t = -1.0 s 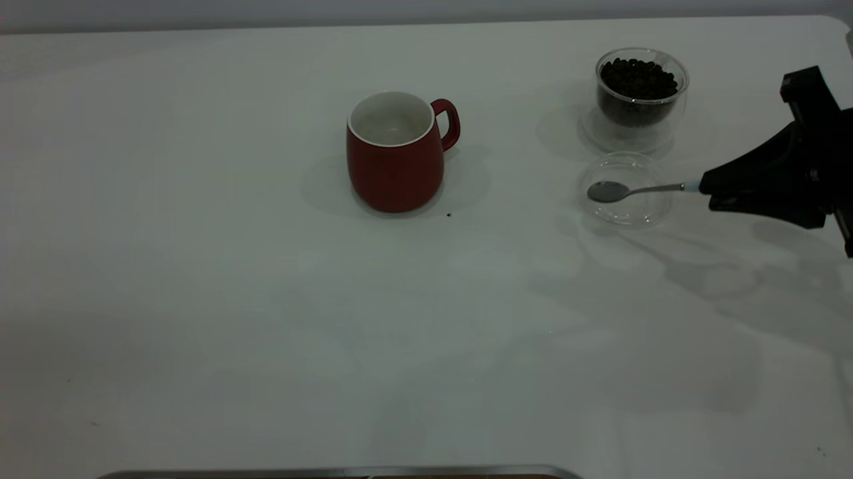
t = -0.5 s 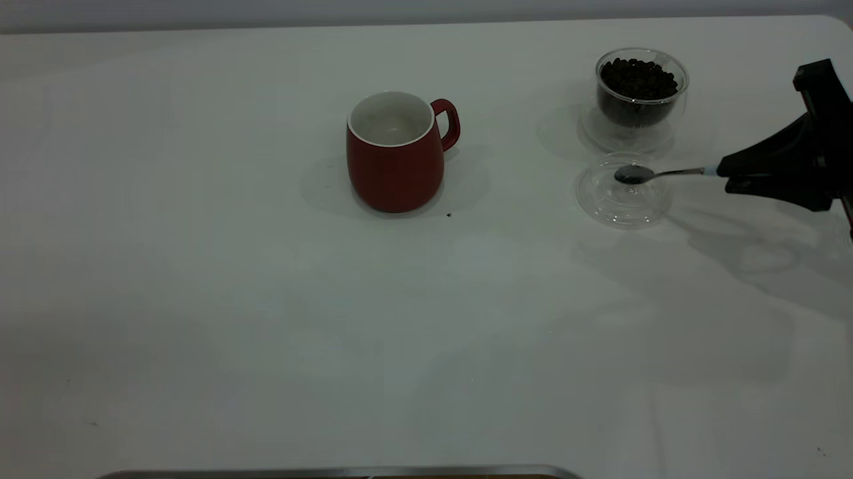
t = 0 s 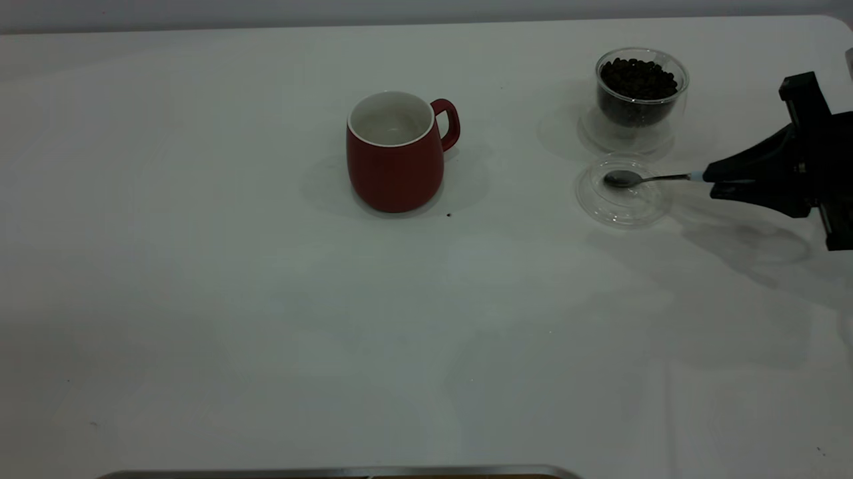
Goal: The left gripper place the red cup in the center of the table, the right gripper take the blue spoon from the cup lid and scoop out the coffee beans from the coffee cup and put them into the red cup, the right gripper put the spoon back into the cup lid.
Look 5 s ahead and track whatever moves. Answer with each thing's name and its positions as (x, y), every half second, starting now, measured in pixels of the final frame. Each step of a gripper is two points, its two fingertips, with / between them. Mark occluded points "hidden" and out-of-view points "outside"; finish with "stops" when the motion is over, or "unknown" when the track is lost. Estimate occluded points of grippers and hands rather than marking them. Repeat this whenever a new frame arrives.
metal spoon with light blue handle: (677, 178) (666, 180) (654, 188) (645, 196) (642, 198) (641, 199) (634, 205) stops
clear glass cup lid: (622, 190) (623, 188) (621, 185) (611, 183) (609, 182) (608, 183) (601, 190) stops
robot's right gripper: (711, 182)/(714, 191) (698, 182)/(701, 191) (686, 195)/(688, 204) (675, 212)/(677, 222) (674, 213)/(676, 222) (671, 213)/(674, 224) (663, 217)/(667, 235) (661, 208)/(666, 234) (659, 198)/(668, 243) (657, 214)/(670, 259) (724, 101)/(747, 145)

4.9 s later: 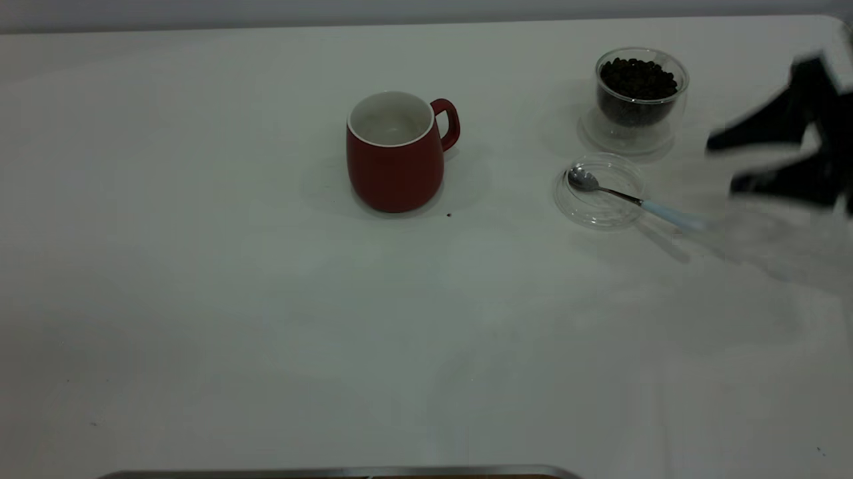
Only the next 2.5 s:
robot's right gripper: (708, 154)/(730, 198) outside outside outside outside outside

